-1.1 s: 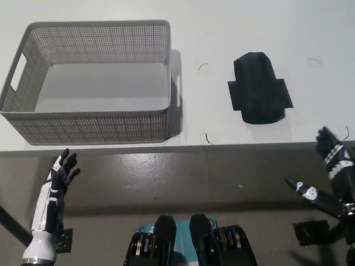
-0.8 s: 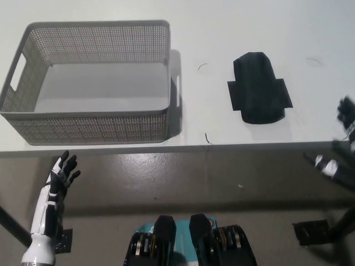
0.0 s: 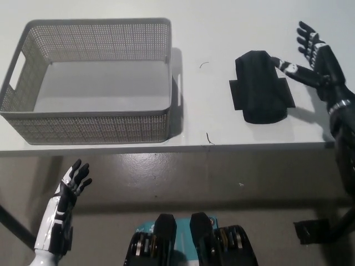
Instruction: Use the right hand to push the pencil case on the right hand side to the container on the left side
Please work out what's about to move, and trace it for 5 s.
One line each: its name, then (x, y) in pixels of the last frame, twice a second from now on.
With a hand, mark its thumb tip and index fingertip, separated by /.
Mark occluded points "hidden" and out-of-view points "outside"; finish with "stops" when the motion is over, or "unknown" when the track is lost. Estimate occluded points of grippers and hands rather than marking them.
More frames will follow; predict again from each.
black pencil case: (259, 88) (259, 88) (259, 88) (236, 91) (205, 94) (185, 97) (187, 97) (192, 98) stops
left robot hand: (62, 182)/(79, 160) (64, 185)/(81, 163) (68, 186)/(85, 163) (67, 184)/(84, 162) (66, 182)/(83, 160) (64, 180)/(82, 158) (63, 179)/(81, 156) (63, 180)/(82, 157) (66, 178)/(84, 155) (67, 166)/(85, 144) (60, 148)/(79, 125)
right robot hand: (272, 59)/(300, 23) (264, 62)/(288, 42) (257, 66)/(282, 56) (232, 69)/(255, 59) (200, 72)/(223, 62) (172, 78)/(197, 66) (178, 75)/(205, 56) (212, 52)/(245, 13) (232, 59)/(272, 14) (266, 136)/(308, 83) (270, 182)/(310, 125)

